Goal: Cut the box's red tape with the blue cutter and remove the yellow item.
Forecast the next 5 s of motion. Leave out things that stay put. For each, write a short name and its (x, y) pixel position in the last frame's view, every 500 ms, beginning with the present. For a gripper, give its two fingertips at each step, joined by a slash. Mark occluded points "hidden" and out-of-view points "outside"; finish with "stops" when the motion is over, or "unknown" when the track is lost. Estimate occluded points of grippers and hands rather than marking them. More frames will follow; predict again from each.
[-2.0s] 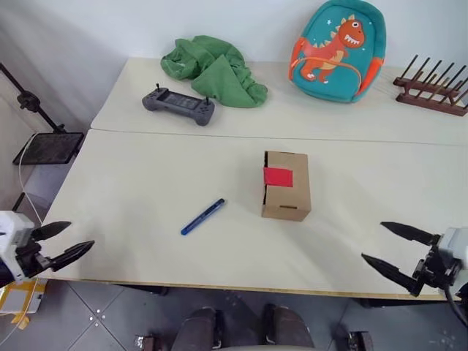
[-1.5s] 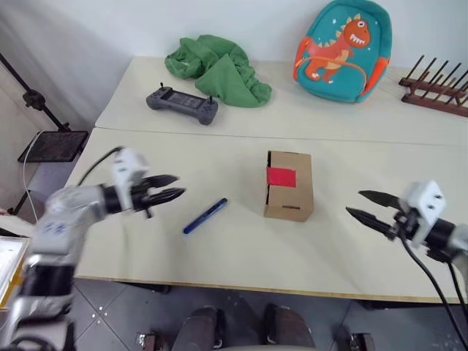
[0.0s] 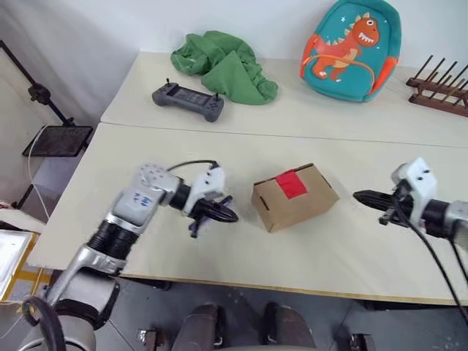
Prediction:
cardboard box with red tape: (295, 198) (305, 200) (318, 209) (320, 207) (312, 205) (311, 207) (308, 206) (312, 207) stops
blue cutter: (211, 214) (211, 213) (213, 212) (212, 212) (204, 215) (205, 215) (202, 216) (206, 215) (209, 217) (224, 227) (247, 243)
left gripper: (238, 220)/(237, 217) (270, 201)/(269, 198) (274, 186)/(273, 183) (267, 173)/(265, 171) (164, 183)/(162, 175) (64, 246)/(40, 222) (186, 235)/(170, 208) (211, 233)/(192, 210) (209, 225)/(203, 216) (223, 232)/(220, 226) (245, 246)/(243, 240)
right gripper: (352, 195)/(354, 193) (337, 220)/(339, 218) (340, 248)/(342, 246) (342, 255)/(344, 253) (360, 230)/(364, 211) (318, 257)/(322, 203) (330, 262)/(333, 211) (317, 271)/(320, 216) (317, 274)/(321, 219) (314, 271)/(318, 227) (306, 269)/(310, 243)

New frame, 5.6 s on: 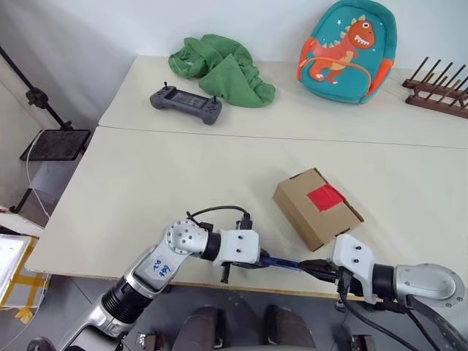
blue cutter: (275, 262) (276, 264) (276, 263) (273, 262) (270, 261) (269, 261) (268, 245) (264, 219) (270, 208) stops
left gripper: (271, 264)/(270, 257) (272, 266)/(271, 259) (272, 265)/(271, 259) (269, 265)/(267, 258) (267, 264)/(266, 257) (267, 263)/(265, 257) (262, 248)/(261, 240) (252, 223)/(252, 213) (260, 214)/(260, 203) (263, 211)/(263, 202) (263, 215)/(263, 192)
right gripper: (298, 266)/(300, 263) (294, 268)/(296, 264) (286, 271)/(289, 264) (295, 267)/(297, 263) (284, 265)/(287, 260) (274, 263)/(276, 257) (284, 246)/(289, 237) (303, 218)/(312, 205) (269, 216)/(282, 205) (275, 210)/(279, 205) (275, 209)/(279, 205)

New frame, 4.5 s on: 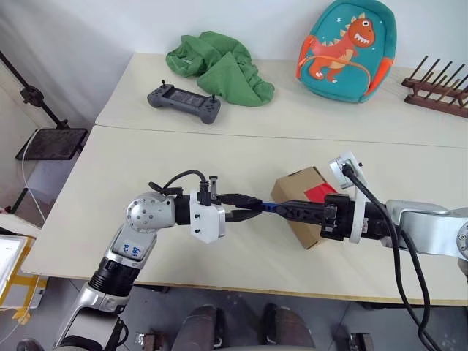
blue cutter: (271, 208) (269, 207) (319, 194) (351, 183) (350, 177) (348, 172) (349, 171) (350, 175) (349, 180) (352, 180) (360, 183)
left gripper: (263, 211)/(263, 202) (263, 215)/(263, 192) (238, 196)/(237, 180) (240, 184)/(239, 179) (272, 187)/(271, 183) (304, 190)/(303, 187) (304, 190)/(303, 187) (306, 191)/(304, 188) (309, 190)/(307, 187) (315, 188)/(314, 185) (320, 191)/(319, 188)
right gripper: (275, 210)/(279, 205) (275, 209)/(279, 205) (331, 197)/(335, 192) (365, 185)/(369, 181) (361, 180)/(364, 176) (356, 175)/(360, 171) (357, 174)/(360, 170) (359, 177)/(363, 174) (357, 182)/(361, 179) (359, 181)/(362, 178) (368, 186)/(371, 183)

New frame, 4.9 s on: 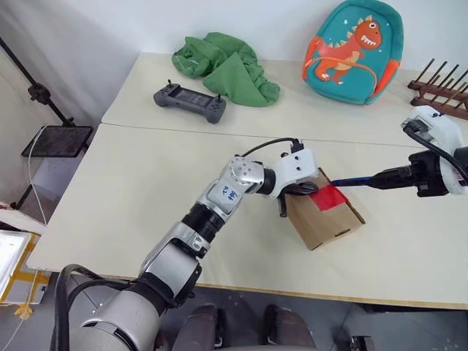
cardboard box with red tape: (321, 208) (325, 211) (326, 213) (326, 213) (324, 212) (321, 212) (316, 211) (309, 208) (315, 208) (308, 205) (311, 206)
blue cutter: (358, 181) (366, 191) (370, 199) (374, 204) (373, 208) (374, 217) (379, 214) (369, 173) (381, 172) (428, 199) (447, 209)
left gripper: (319, 190)/(317, 187) (324, 194)/(322, 191) (325, 196)/(323, 193) (324, 196)/(323, 193) (322, 196)/(321, 193) (320, 195)/(318, 192) (310, 181)/(309, 178) (288, 145)/(287, 142) (232, 184)/(230, 181) (232, 197)/(230, 194) (253, 200)/(252, 197)
right gripper: (366, 184)/(369, 180) (376, 199)/(380, 195) (384, 214)/(388, 209) (387, 224)/(392, 219) (387, 230)/(391, 224) (388, 238)/(392, 233) (393, 236)/(397, 230) (382, 200)/(385, 192) (380, 191)/(389, 184) (412, 206)/(432, 195) (369, 196)/(375, 193)

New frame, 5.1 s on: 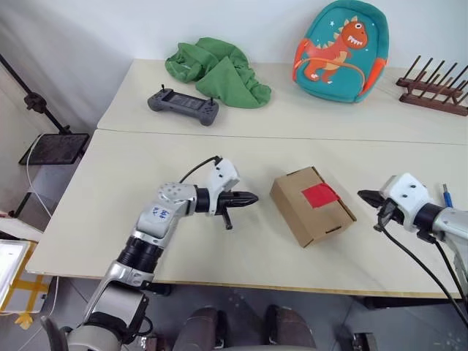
cardboard box with red tape: (312, 206) (291, 214) (281, 219) (278, 222) (278, 222) (279, 223) (279, 223) (283, 224) (283, 225) (281, 226) (278, 226)
blue cutter: (450, 211) (450, 212) (451, 211) (452, 212) (451, 212) (452, 214) (451, 214) (450, 214) (449, 214) (445, 213) (439, 211)
left gripper: (259, 200)/(257, 197) (264, 211)/(263, 209) (256, 199)/(255, 196) (259, 189)/(258, 186) (281, 206)/(280, 203) (279, 206)/(278, 203) (279, 206)/(277, 203) (278, 207)/(277, 204) (278, 207)/(276, 204) (275, 207)/(273, 204) (272, 207)/(270, 205)
right gripper: (357, 193)/(359, 192) (315, 218)/(317, 214) (305, 215)/(316, 206) (300, 209)/(321, 195) (295, 213)/(317, 198) (308, 217)/(331, 204) (305, 218)/(326, 204) (310, 228)/(328, 209) (311, 226)/(331, 217) (305, 228)/(310, 226) (292, 231)/(294, 229)

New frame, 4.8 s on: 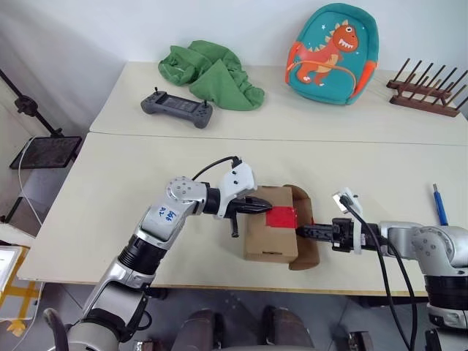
cardboard box with red tape: (279, 226) (276, 226) (281, 227) (329, 215) (344, 210) (343, 209) (342, 208) (340, 207) (339, 206) (331, 208) (323, 210)
blue cutter: (442, 212) (436, 209) (444, 213) (458, 220) (461, 222) (462, 222) (461, 221) (461, 220) (459, 220) (455, 216) (451, 213)
left gripper: (273, 208)/(271, 205) (270, 207)/(269, 204) (277, 209)/(275, 206) (311, 204)/(309, 201) (313, 207)/(312, 204) (302, 218)/(301, 215) (303, 214)/(302, 211) (318, 201)/(316, 198) (302, 203)/(300, 197) (269, 211)/(263, 197) (235, 219)/(226, 196)
right gripper: (295, 232)/(298, 230) (286, 229)/(289, 227) (293, 231)/(295, 228) (345, 208)/(347, 205) (359, 201)/(362, 199) (352, 197)/(355, 195) (348, 197)/(351, 195) (344, 196)/(347, 193) (355, 194)/(361, 187) (372, 199)/(384, 180) (388, 205)/(407, 174)

